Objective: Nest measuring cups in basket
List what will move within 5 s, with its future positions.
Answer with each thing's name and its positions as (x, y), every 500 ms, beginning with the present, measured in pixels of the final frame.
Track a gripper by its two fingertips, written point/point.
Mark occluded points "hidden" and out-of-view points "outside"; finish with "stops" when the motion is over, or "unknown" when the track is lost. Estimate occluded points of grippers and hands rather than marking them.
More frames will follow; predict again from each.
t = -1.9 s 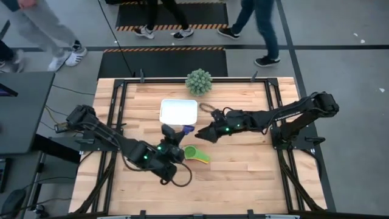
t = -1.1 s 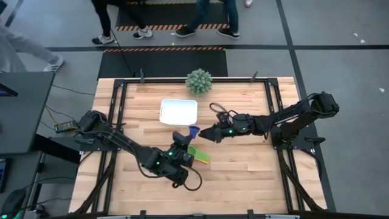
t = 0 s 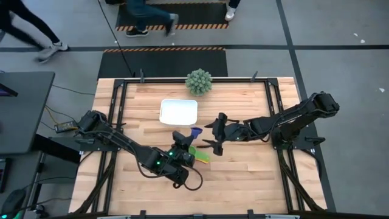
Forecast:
blue measuring cup: (194, 134) (194, 144) (195, 150) (199, 151) (200, 150) (201, 151) (202, 159) (204, 161) (202, 162) (200, 163) (197, 161)
robot's left gripper: (193, 136)/(193, 136) (189, 143)/(189, 144) (191, 149)/(191, 149) (193, 150)/(193, 151) (194, 152)/(194, 153) (192, 150)/(192, 157) (194, 152)/(193, 159) (198, 153)/(195, 160) (198, 158)/(195, 164) (198, 160)/(195, 166) (196, 164)/(194, 166)
robot's right gripper: (203, 140)/(205, 127) (207, 149)/(206, 136) (205, 154)/(203, 143) (206, 155)/(205, 151) (206, 154)/(206, 154) (207, 157)/(207, 157) (206, 163)/(206, 162) (209, 167)/(208, 167) (204, 169)/(204, 169) stops

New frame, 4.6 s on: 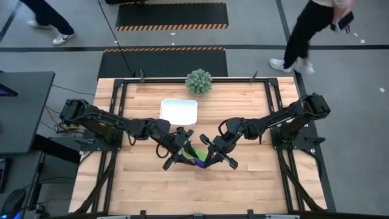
blue measuring cup: (199, 163) (197, 160) (194, 158) (192, 152) (199, 142) (228, 137) (240, 134) (241, 133) (240, 133) (239, 133) (236, 133)
robot's left gripper: (198, 160)/(194, 166) (195, 165)/(195, 165) (195, 161)/(195, 161) (190, 153)/(190, 153) (183, 153)/(183, 153) (183, 147)/(183, 148) (185, 144)/(185, 145) (183, 141)/(183, 145) (180, 139)/(180, 143) (175, 138)/(176, 142) (175, 138)/(175, 142)
robot's right gripper: (203, 167)/(203, 167) (205, 169)/(204, 168) (202, 165)/(201, 164) (199, 155)/(198, 154) (201, 148)/(200, 146) (206, 148)/(206, 147) (227, 137)/(230, 133) (235, 137)/(240, 128) (238, 137)/(244, 128) (238, 138)/(243, 130) (238, 139)/(243, 132)

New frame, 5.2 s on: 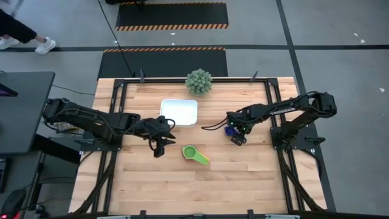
blue measuring cup: (235, 133) (235, 134) (235, 133) (236, 133) (231, 134) (223, 136) (217, 140) (209, 145) (199, 151) (197, 154) (197, 156)
robot's left gripper: (175, 138)/(175, 143) (175, 138)/(175, 143) (175, 138)/(175, 143) (175, 138)/(175, 143) (176, 138)/(176, 143) (177, 138)/(177, 142) (175, 137)/(175, 141) (175, 137)/(175, 141) (171, 134)/(171, 139) (164, 130)/(164, 135) (163, 129)/(164, 133)
robot's right gripper: (237, 139)/(242, 132) (234, 138)/(238, 131) (235, 140)/(239, 133) (236, 139)/(239, 132) (233, 140)/(235, 135) (225, 143)/(226, 138) (219, 145)/(220, 139) (211, 151)/(212, 145) (203, 157)/(204, 150) (198, 160)/(201, 154) (198, 162)/(202, 156)

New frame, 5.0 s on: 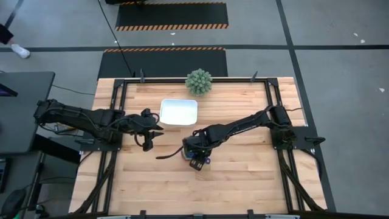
robot's left gripper: (163, 129)/(164, 134) (163, 130)/(164, 135) (164, 130)/(164, 135) (163, 130)/(164, 135) (163, 131)/(164, 135) (163, 131)/(164, 135) (163, 130)/(164, 135) (164, 130)/(164, 134) (164, 131)/(164, 135) (164, 139)/(165, 144) (165, 148)/(165, 154)
robot's right gripper: (198, 161)/(201, 156) (196, 162)/(200, 155) (198, 157)/(200, 148) (199, 164)/(201, 149) (194, 167)/(196, 152) (194, 165)/(197, 150) (199, 164)/(202, 149) (196, 166)/(198, 150) (200, 162)/(202, 148) (199, 160)/(200, 147) (203, 157)/(203, 145)

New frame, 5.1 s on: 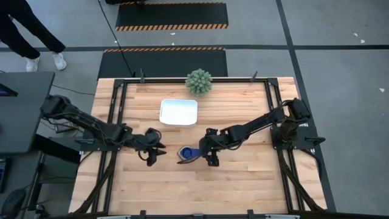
blue measuring cup: (193, 153) (193, 151) (193, 151) (193, 151) (193, 151) (193, 151) (191, 151) (189, 150) (188, 142) (186, 136) (184, 132)
green-topped stack of measuring cups: (191, 153) (191, 152) (191, 152) (191, 152) (191, 152) (191, 152) (190, 152) (188, 151) (187, 143) (185, 137) (183, 134)
robot's left gripper: (165, 148)/(166, 153) (170, 149)/(172, 158) (171, 151)/(174, 160) (171, 150)/(174, 159) (171, 150)/(174, 159) (175, 152)/(178, 162) (178, 154)/(180, 166) (180, 152)/(182, 164) (178, 140)/(181, 152) (178, 135)/(181, 146) (176, 132)/(179, 144)
robot's right gripper: (203, 157)/(203, 145) (204, 152)/(203, 140) (205, 153)/(203, 141) (201, 159)/(199, 147) (199, 159)/(197, 148) (197, 157)/(196, 150) (196, 158)/(195, 151) (194, 157)/(193, 150) (192, 145)/(191, 138) (192, 141)/(192, 134) (188, 138)/(188, 131)

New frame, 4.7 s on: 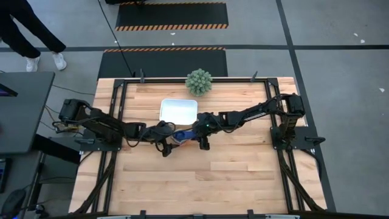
blue measuring cup: (185, 135) (183, 130) (183, 127) (185, 122) (185, 116) (184, 113) (184, 110) (183, 108) (181, 110) stops
green-topped stack of measuring cups: (184, 137) (182, 132) (183, 130) (184, 124) (183, 118) (183, 114) (183, 111) (182, 109) (181, 111) stops
robot's left gripper: (177, 134)/(180, 145) (175, 130)/(178, 141) (175, 127)/(178, 138) (175, 120)/(178, 132) (174, 113)/(178, 124) (173, 106)/(177, 117) (173, 107)/(177, 118) (172, 105)/(175, 116) (170, 109)/(174, 119) (171, 111)/(175, 121) (170, 114)/(174, 123)
robot's right gripper: (191, 140)/(191, 133) (187, 136)/(186, 129) (187, 134)/(186, 128) (187, 129)/(187, 123) (186, 122)/(186, 116) (186, 117)/(186, 110) stops

